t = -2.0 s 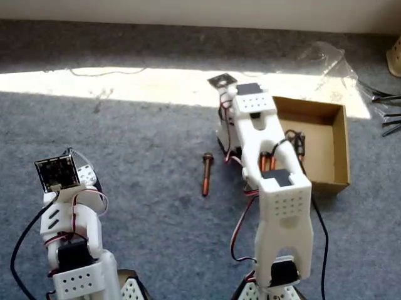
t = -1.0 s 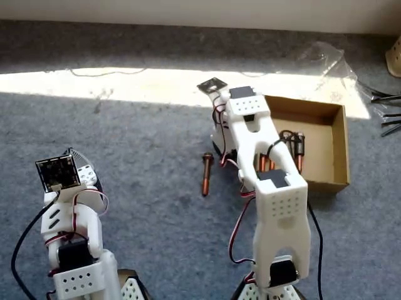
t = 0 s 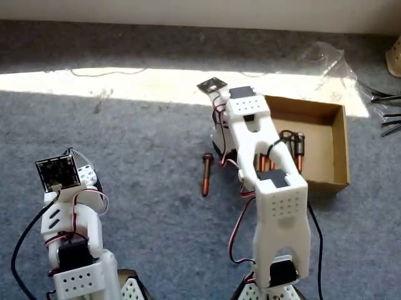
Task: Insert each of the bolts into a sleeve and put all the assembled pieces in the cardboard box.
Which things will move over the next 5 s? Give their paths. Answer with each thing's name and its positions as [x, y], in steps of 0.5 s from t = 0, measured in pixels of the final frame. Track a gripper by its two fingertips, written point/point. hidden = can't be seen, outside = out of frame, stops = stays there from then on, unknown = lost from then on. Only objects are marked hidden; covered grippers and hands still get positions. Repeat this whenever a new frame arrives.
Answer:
black cylindrical sleeve: hidden hidden [247, 106] [250, 124] [258, 148] [267, 164] [272, 167] [278, 168] [282, 169] stops
left gripper: [67, 149]/[71, 149] [71, 148]/[75, 147] [73, 148]/[76, 147] [96, 145]/[100, 144] [124, 144]/[128, 145] [141, 146]/[145, 148] [146, 146]/[150, 148] [162, 147]/[166, 149] [180, 150]/[185, 152] [195, 154]/[206, 158] [196, 158]/[213, 163]
right gripper: [229, 148]/[239, 143] [232, 127]/[243, 121] [239, 114]/[251, 108] [245, 131]/[258, 124] [252, 154]/[266, 149] [259, 169]/[275, 165] [263, 172]/[279, 170] [269, 171]/[285, 172] [273, 172]/[289, 174] stops

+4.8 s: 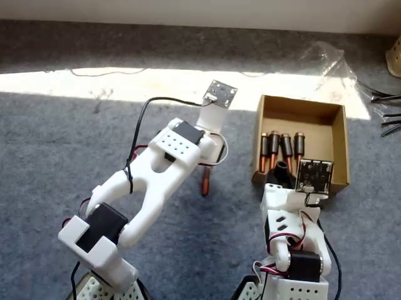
copper-colored bolt: [207, 174] [207, 174] [207, 174] [207, 174] [207, 173] [203, 170] [190, 160] [172, 147] [162, 139] [155, 128] [158, 121]
black cylindrical sleeve: [281, 170] [281, 170] [281, 170] [281, 170] [281, 170] [275, 171] [255, 173] [234, 171] [217, 163] [204, 157] [199, 161]
left gripper: [196, 157]/[213, 163] [195, 159]/[214, 163] [195, 161]/[214, 164] [199, 164]/[215, 166] [202, 164]/[213, 166] [202, 160]/[209, 163] [189, 147]/[197, 150] [170, 132]/[179, 134] [159, 125]/[170, 127] [150, 114]/[163, 116] [151, 109]/[166, 111]
right gripper: [273, 172]/[289, 174] [273, 172]/[289, 174] [273, 172]/[289, 174] [273, 172]/[289, 174] [273, 172]/[289, 174] [266, 173]/[282, 174] [247, 174]/[263, 174] [226, 173]/[242, 170] [210, 166]/[225, 161] [196, 160]/[211, 154] [191, 163]/[207, 157]

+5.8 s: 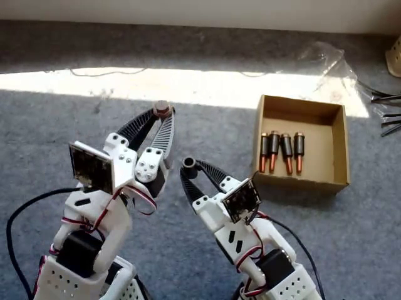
copper-colored bolt: [164, 118] [168, 122] [173, 128] [179, 136] [183, 140] [186, 147] [188, 154] [189, 157] [189, 160] [189, 165] [190, 169]
left gripper: [155, 111]/[172, 112] [160, 115]/[177, 116] [165, 121]/[183, 121] [171, 129]/[188, 129] [176, 131]/[192, 132] [179, 139]/[194, 140] [181, 146]/[196, 148] [181, 148]/[204, 153] [181, 149]/[212, 157] [178, 143]/[210, 155] [165, 135]/[196, 144]

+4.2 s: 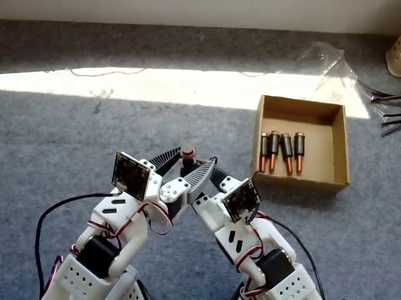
copper-colored bolt: [189, 161] [190, 169] [191, 169] [203, 168] [222, 166] [239, 165] [259, 160] [283, 153] [295, 149] [294, 144] [300, 146]
black cylindrical sleeve: [189, 167] [189, 168] [190, 169] [202, 169] [221, 168] [239, 167] [259, 162] [284, 154] [296, 147] [294, 137] hidden
left gripper: [181, 149]/[216, 159] [175, 139]/[206, 152] [158, 132]/[189, 139] [145, 131]/[168, 134] [134, 133]/[145, 134] [113, 136]/[117, 136] [96, 141]/[99, 140] [104, 156]/[107, 155] [108, 181]/[112, 180] [110, 201]/[115, 201] [113, 202]/[117, 203]
right gripper: [182, 170]/[197, 163] [182, 171]/[197, 164] [182, 171]/[198, 164] [194, 170]/[210, 164] [214, 168]/[229, 164] [232, 167]/[247, 164] [251, 162]/[267, 161] [275, 154]/[292, 154] [287, 148]/[304, 149] [289, 139]/[303, 139] [294, 142]/[307, 142]

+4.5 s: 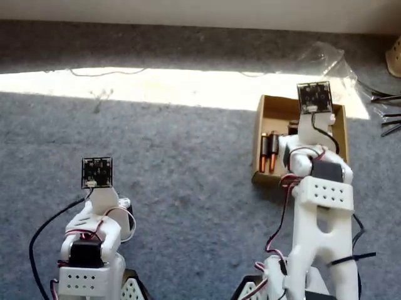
copper-colored bolt: [294, 144] [300, 146] [305, 148] [310, 151] hidden hidden hidden hidden [306, 151] stops
black cylindrical sleeve: [294, 137] hidden hidden hidden hidden hidden hidden hidden [307, 145] stops
left gripper: [110, 201]/[115, 201] [113, 202]/[117, 203] [115, 204]/[120, 204] [118, 205]/[122, 206] [115, 207]/[119, 207] [112, 208]/[116, 208] stops
right gripper: [289, 139]/[303, 139] [294, 142]/[307, 142] [298, 144]/[312, 145] [303, 146]/[317, 148] [296, 139]/[307, 139] [289, 132]/[297, 131] [283, 130]/[288, 129] [279, 153]/[284, 152] [271, 175]/[276, 174] [265, 194]/[270, 193] [270, 202]/[275, 202]

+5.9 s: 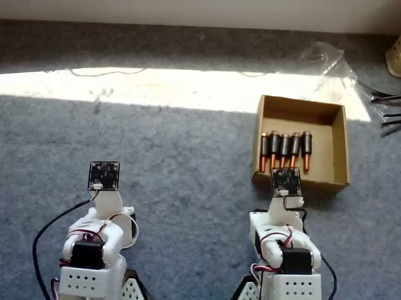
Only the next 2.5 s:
right gripper: [269, 214]/[274, 214] [277, 213]/[281, 214] stops

